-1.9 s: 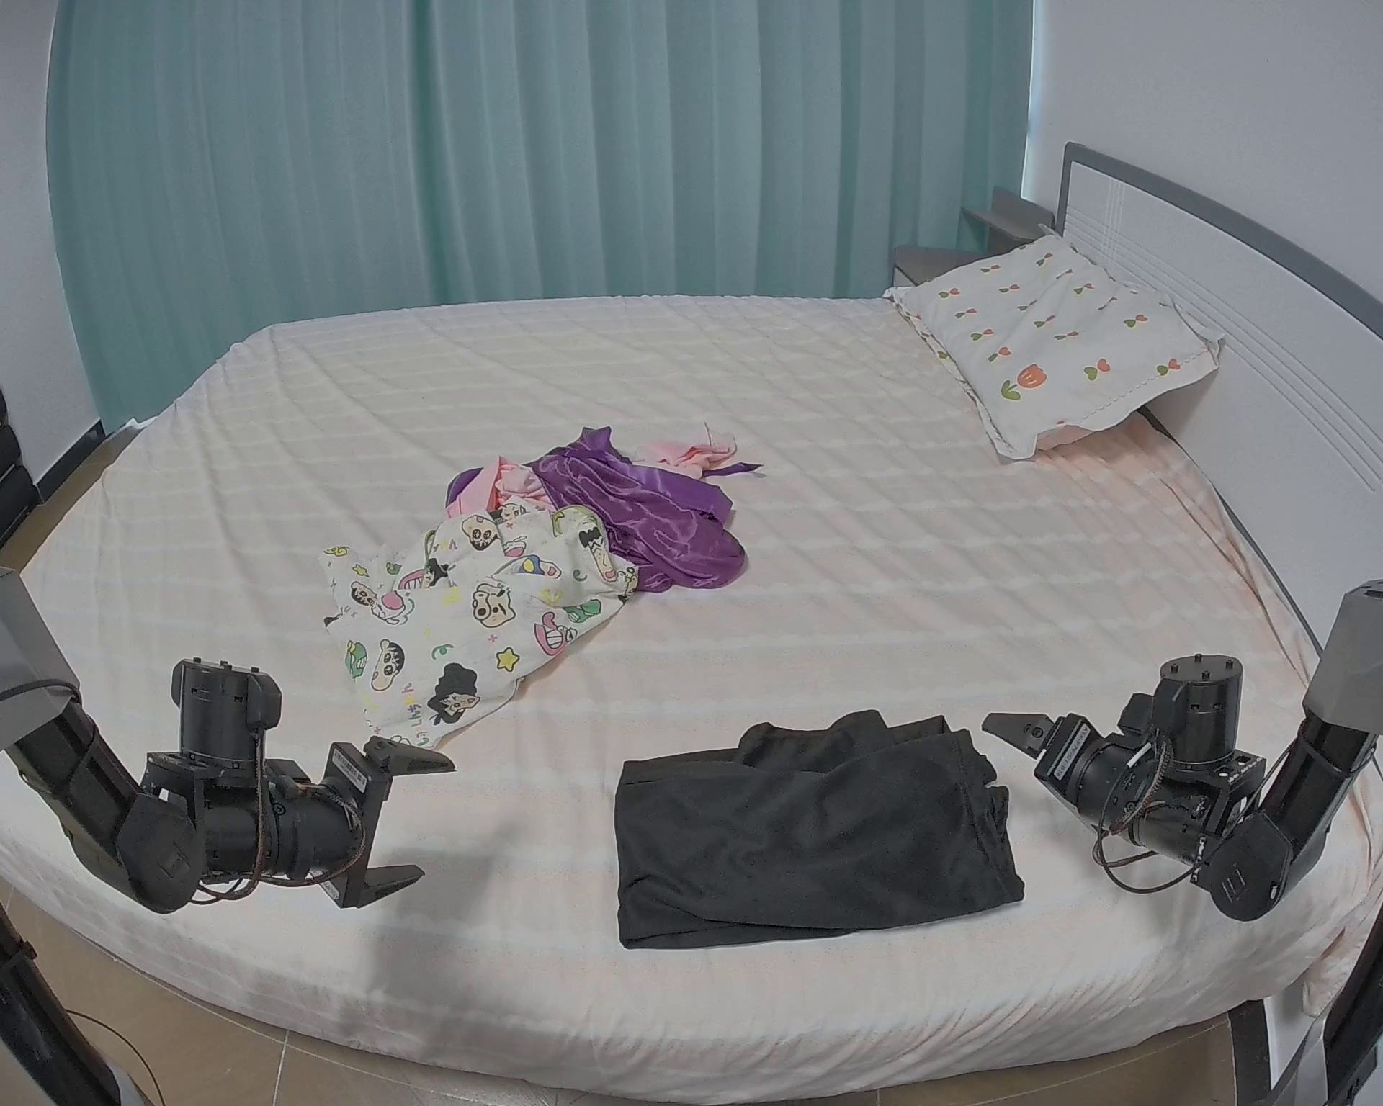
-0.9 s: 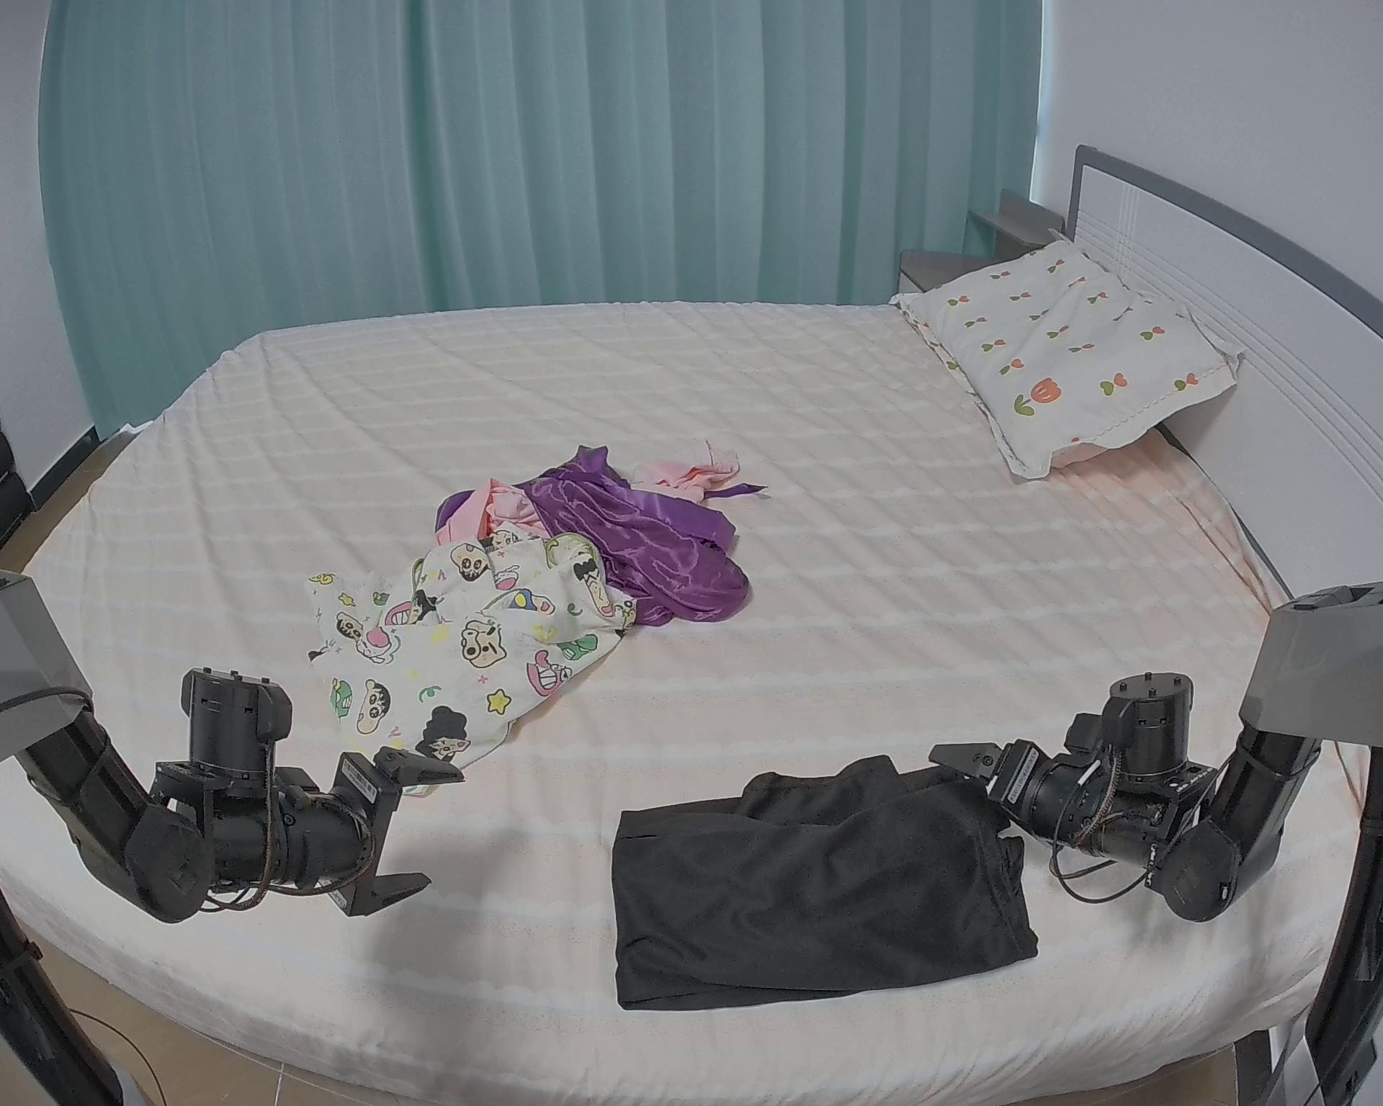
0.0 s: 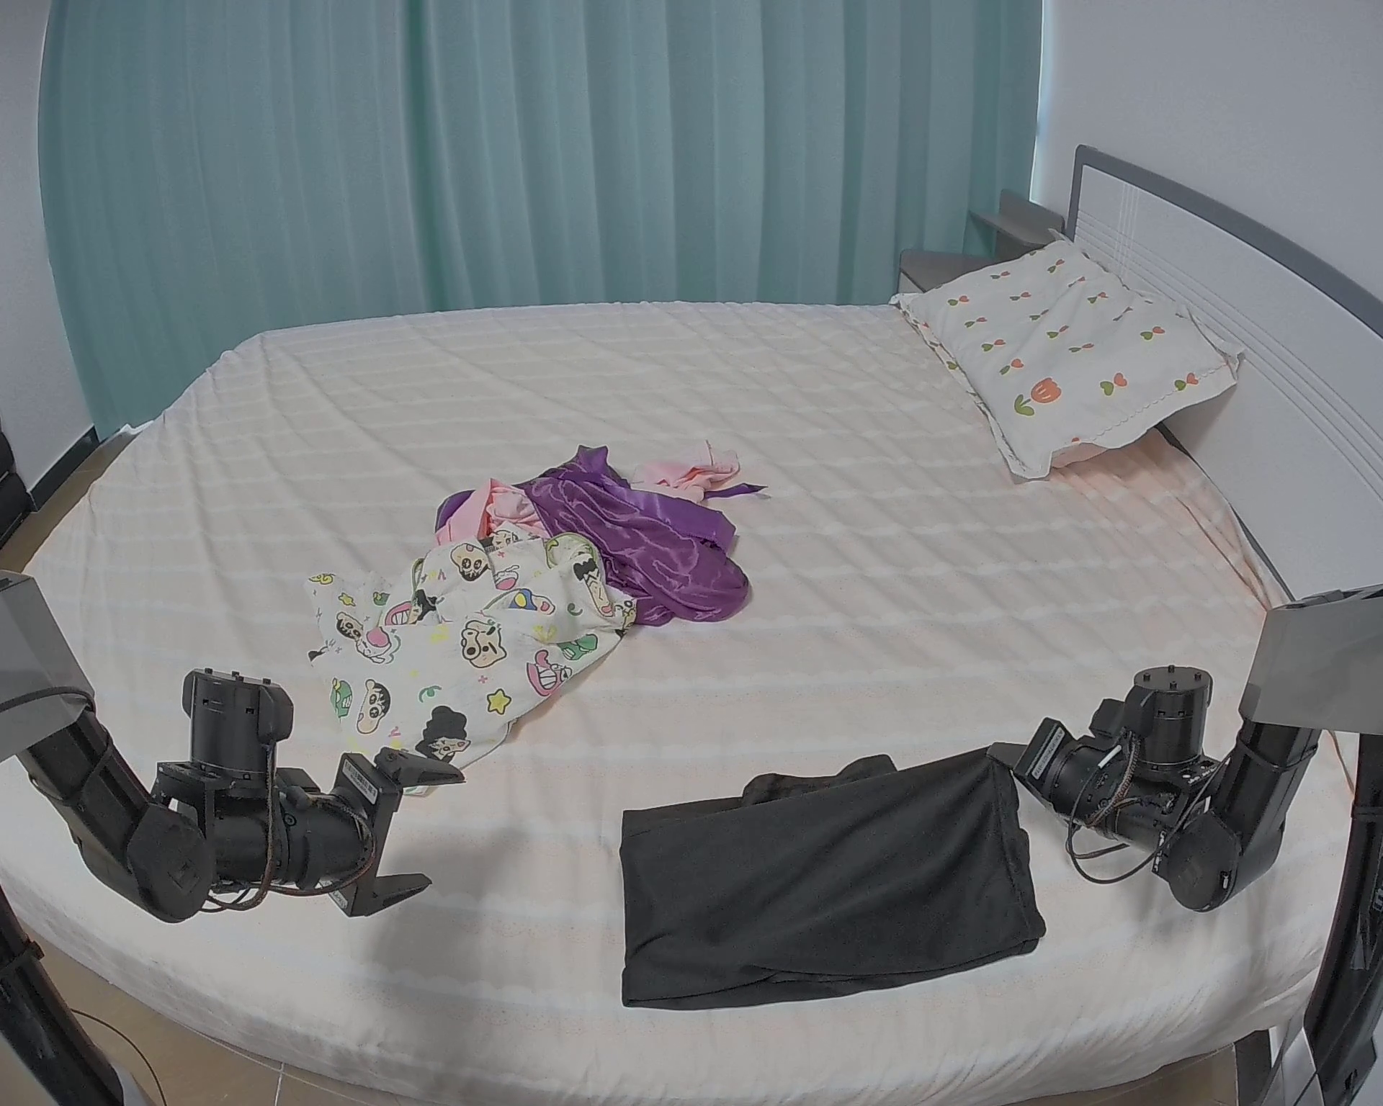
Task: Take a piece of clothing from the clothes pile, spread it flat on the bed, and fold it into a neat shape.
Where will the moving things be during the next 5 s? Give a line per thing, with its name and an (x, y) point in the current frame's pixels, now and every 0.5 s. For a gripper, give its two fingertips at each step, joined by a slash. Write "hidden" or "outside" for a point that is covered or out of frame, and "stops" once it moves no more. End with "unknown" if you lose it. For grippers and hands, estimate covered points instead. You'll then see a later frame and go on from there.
black folded shirt: (832, 888) (832, 888) (832, 888) (823, 845) (823, 840) (828, 840) (833, 840) stops
robot's right gripper: (994, 747)/(996, 750) (983, 727)/(1020, 766) (1002, 765)/(1053, 816) (977, 840)/(1035, 880) (1013, 877)/(1016, 879) (1032, 886)/(1036, 888) (1046, 892)/(1049, 893) (1020, 862)/(1082, 887) (991, 736)/(1048, 768) (972, 734)/(987, 743) (993, 719)/(996, 722)

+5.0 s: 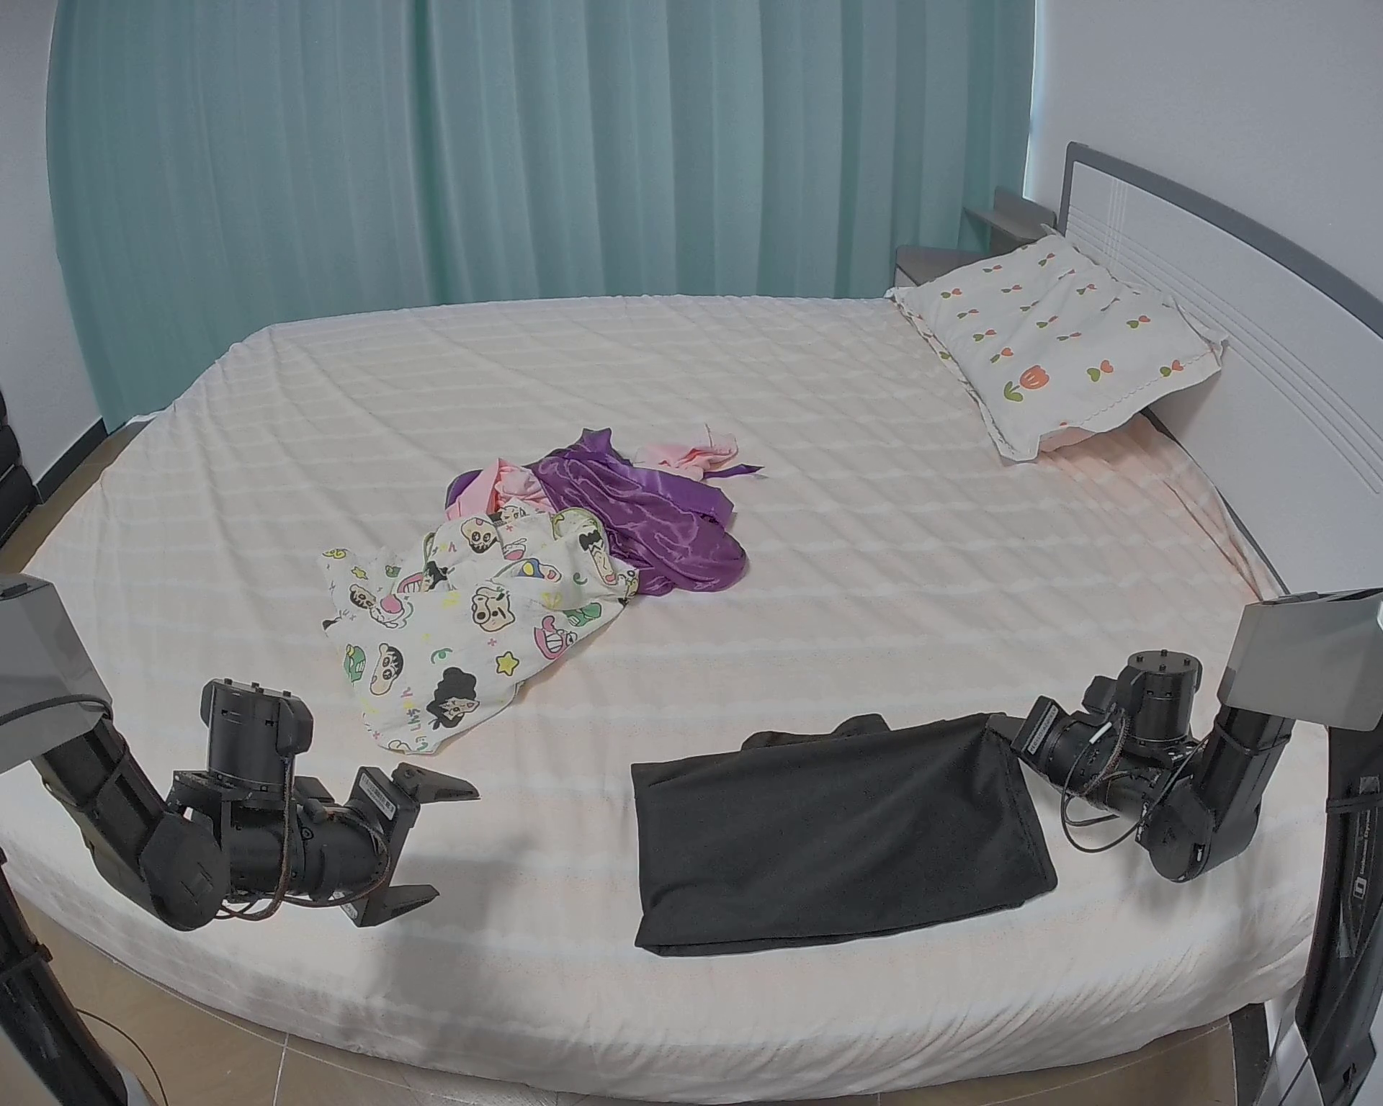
black folded shirt: (843, 836) (843, 836) (843, 836) (796, 844) (749, 852) (739, 853) (739, 853) (736, 853) (720, 853) (704, 857) (693, 864)
robot's left gripper: (437, 889)/(476, 794) (438, 889)/(477, 793) (439, 886)/(478, 791) (457, 897)/(501, 802) (480, 886)/(552, 822) (526, 862)/(596, 802) (554, 862)/(625, 805) (573, 847)/(580, 841) (548, 843)/(554, 837) (522, 846)/(528, 840) (514, 851)/(521, 844)
robot's right gripper: (993, 719)/(996, 722) (979, 701)/(1016, 735) (1020, 658)/(1063, 713) (1045, 697)/(1080, 761) (1049, 703)/(1083, 766) (1045, 718)/(1080, 780) (1044, 724)/(1078, 785) (1040, 732)/(1076, 793) (1038, 737)/(1074, 797) (1035, 743)/(1071, 803) (1031, 746)/(1067, 806)

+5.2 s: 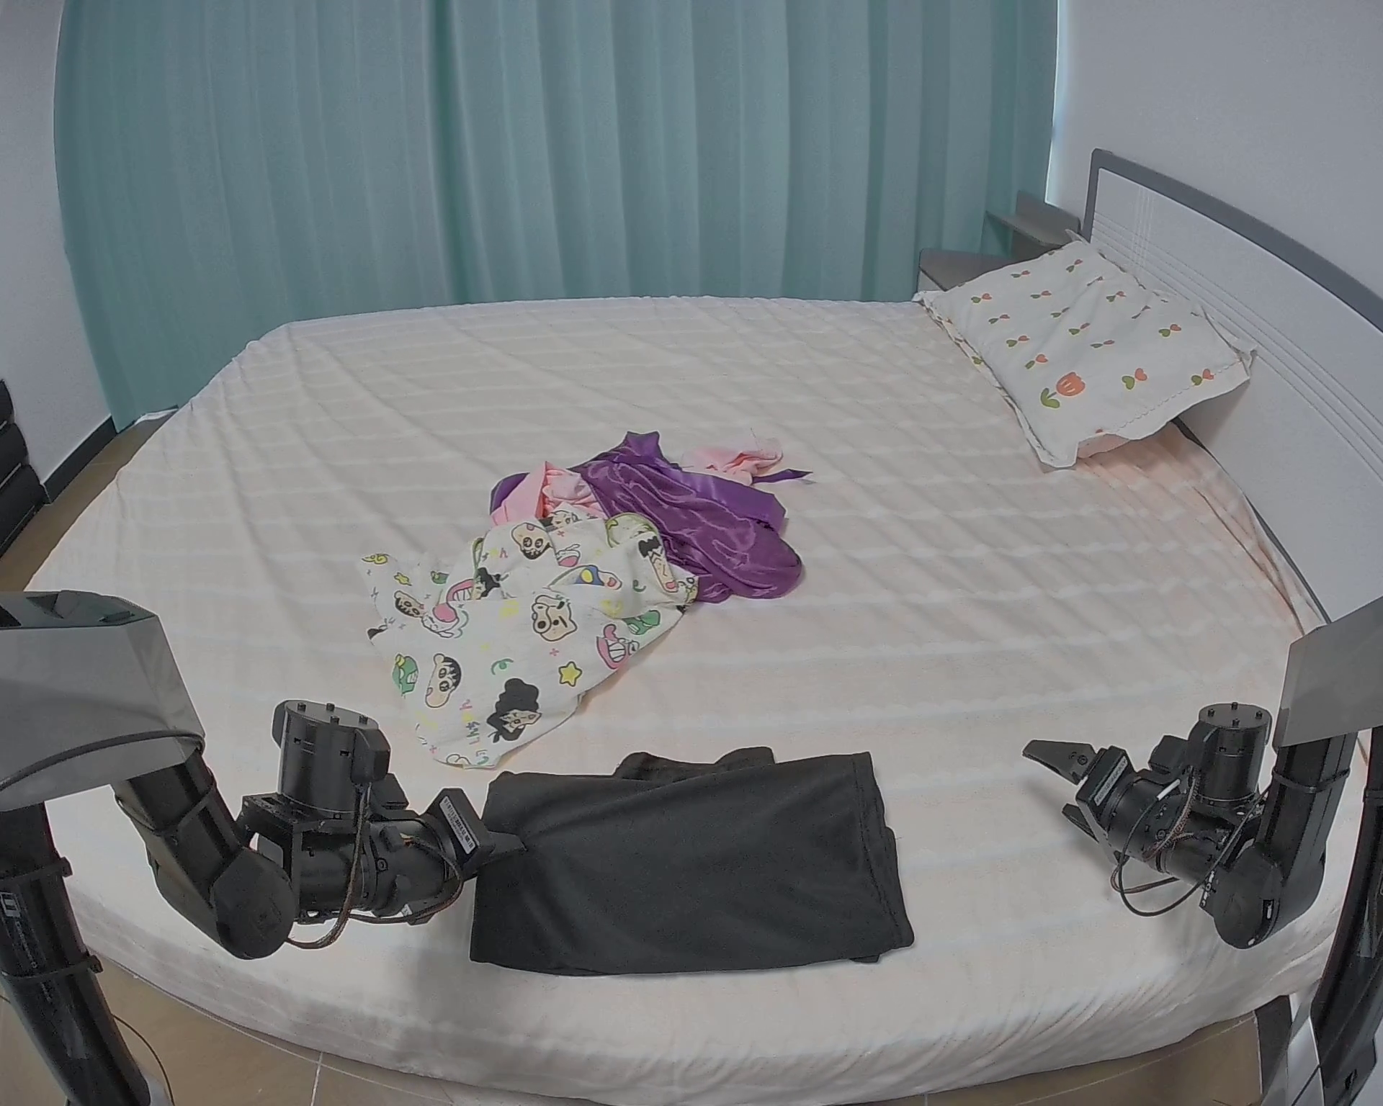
robot's left gripper: (512, 851)/(519, 844) (511, 851)/(517, 844) (512, 856)/(518, 849) (489, 874)/(546, 804) (495, 832)/(545, 765) (510, 821)/(555, 764) (526, 798)/(529, 794) (525, 796)/(528, 792) (523, 796)/(526, 792) (506, 828)/(550, 769) (486, 862)/(532, 802)
robot's right gripper: (1030, 747)/(1067, 806) (1027, 752)/(1064, 811) (1016, 763)/(1056, 821) (1010, 768)/(1050, 825) (983, 780)/(1030, 833) (955, 796)/(1005, 845) (894, 892)/(958, 920) (891, 950)/(912, 955) (909, 972)/(912, 972) (874, 970)/(944, 977) (890, 946)/(961, 960)

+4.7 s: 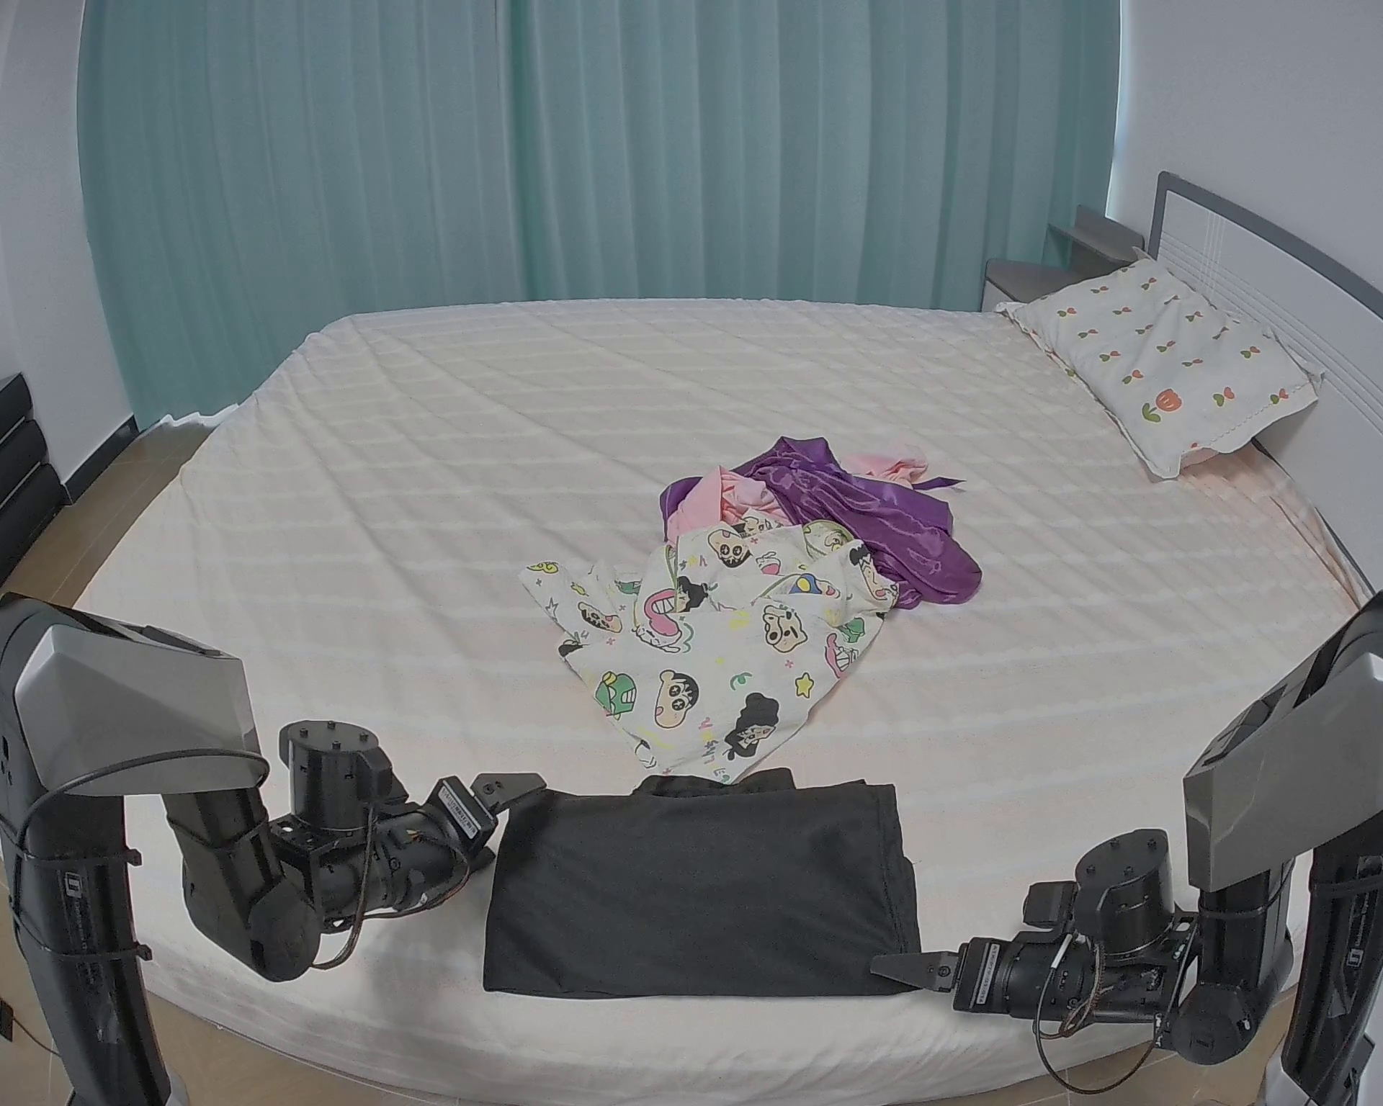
robot's left gripper: (492, 851)/(543, 783) (476, 897)/(531, 854) (484, 941)/(544, 904) (518, 950)/(522, 949) (518, 961)/(522, 959) (519, 961)/(524, 959) (508, 965)/(536, 956) (463, 923)/(526, 897) (348, 790)/(395, 753) (279, 842)/(322, 818) (236, 936)/(276, 964)
robot's right gripper: (882, 959)/(954, 970) (897, 927)/(968, 945) (900, 887)/(969, 916) (893, 806)/(956, 844) (857, 763)/(912, 800) (893, 767)/(896, 769) (878, 744)/(922, 781) (933, 689)/(983, 743) (1035, 617)/(1086, 670) (1153, 701)/(1215, 726) (1239, 874)/(1300, 857)

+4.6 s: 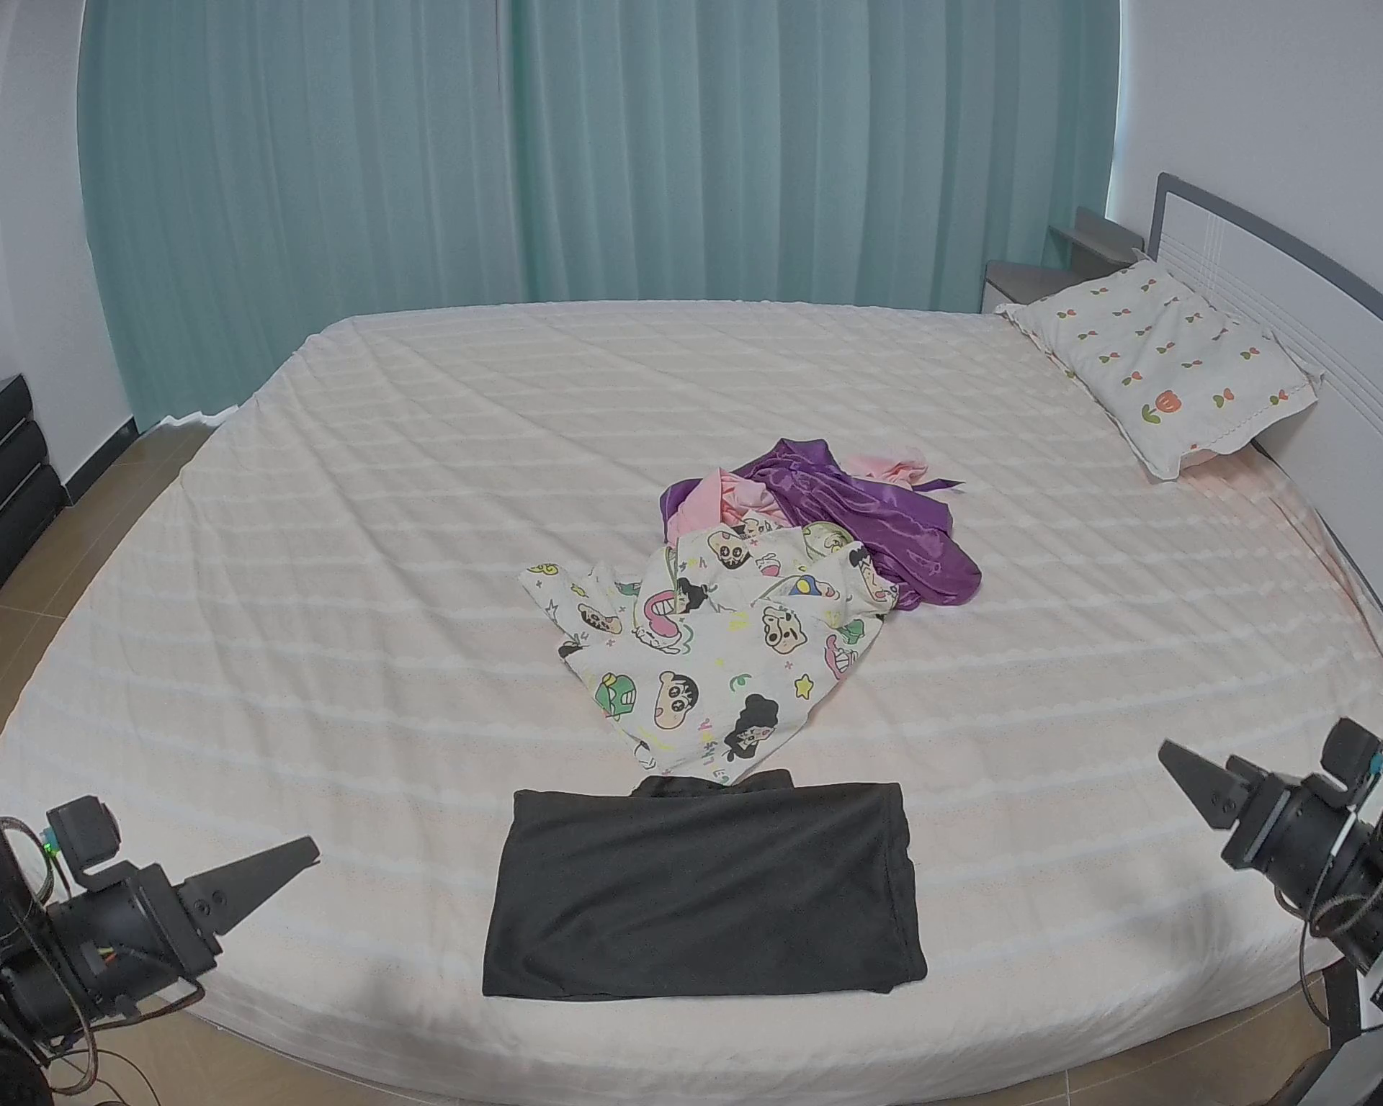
robot's left gripper: (270, 861)/(313, 846) (228, 956)/(268, 994) (145, 959)/(208, 1027) (46, 906)/(144, 957) (64, 912)/(165, 975) (26, 906)/(116, 937) (57, 913)/(154, 965) (50, 915)/(141, 955) (64, 922)/(155, 965) stops
robot's right gripper: (1168, 743)/(1231, 759) (1262, 881)/(1321, 860) (1320, 904)/outside (1308, 923)/outside (1302, 929)/(1382, 866) (1296, 937)/(1376, 868) (1284, 951)/(1365, 876) (1293, 938)/(1375, 872) stops

